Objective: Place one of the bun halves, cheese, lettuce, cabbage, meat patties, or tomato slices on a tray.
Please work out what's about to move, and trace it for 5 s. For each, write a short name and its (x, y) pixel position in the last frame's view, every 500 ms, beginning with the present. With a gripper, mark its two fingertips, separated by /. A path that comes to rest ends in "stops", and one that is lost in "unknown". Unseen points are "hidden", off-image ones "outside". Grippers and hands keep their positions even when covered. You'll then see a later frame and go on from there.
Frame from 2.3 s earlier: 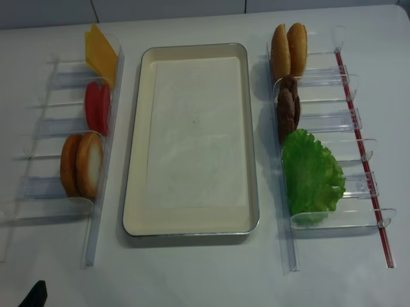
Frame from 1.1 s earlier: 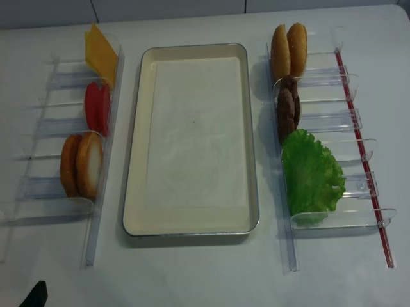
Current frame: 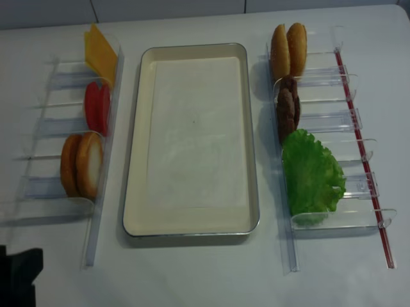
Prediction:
bun half with pale cut face: (90, 164) (90, 164) (90, 164) (90, 164) (90, 165) (88, 165) (84, 160) (79, 136) (113, 126) (162, 126) (189, 147)
bun half with brown crust: (72, 166) (72, 166) (72, 166) (72, 166) (72, 166) (70, 167) (71, 168) (80, 168) (83, 168) stops
black robot gripper: (40, 252)/(4, 248) (57, 193)/(27, 199) (85, 158)/(58, 160) (92, 158)/(66, 159) (96, 159)/(71, 159) (91, 162)/(73, 161) (82, 158)/(70, 155) (76, 133)/(65, 130) (107, 122)/(98, 124) (154, 120)/(147, 127) (181, 140)/(173, 148)

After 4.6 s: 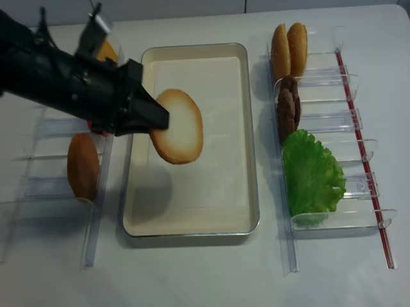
bun half with pale cut face: (176, 126) (193, 155) (196, 155) (195, 155) (195, 155) (190, 165) stops
black robot gripper: (167, 119)/(160, 128) (186, 148)/(179, 156) (188, 150)/(181, 158) (188, 148)/(181, 158) (188, 147)/(180, 159) (174, 143)/(152, 154) (152, 132)/(123, 136) (96, 176)/(65, 180) (52, 248)/(21, 252) (36, 283)/(7, 271) (34, 295)/(9, 281)

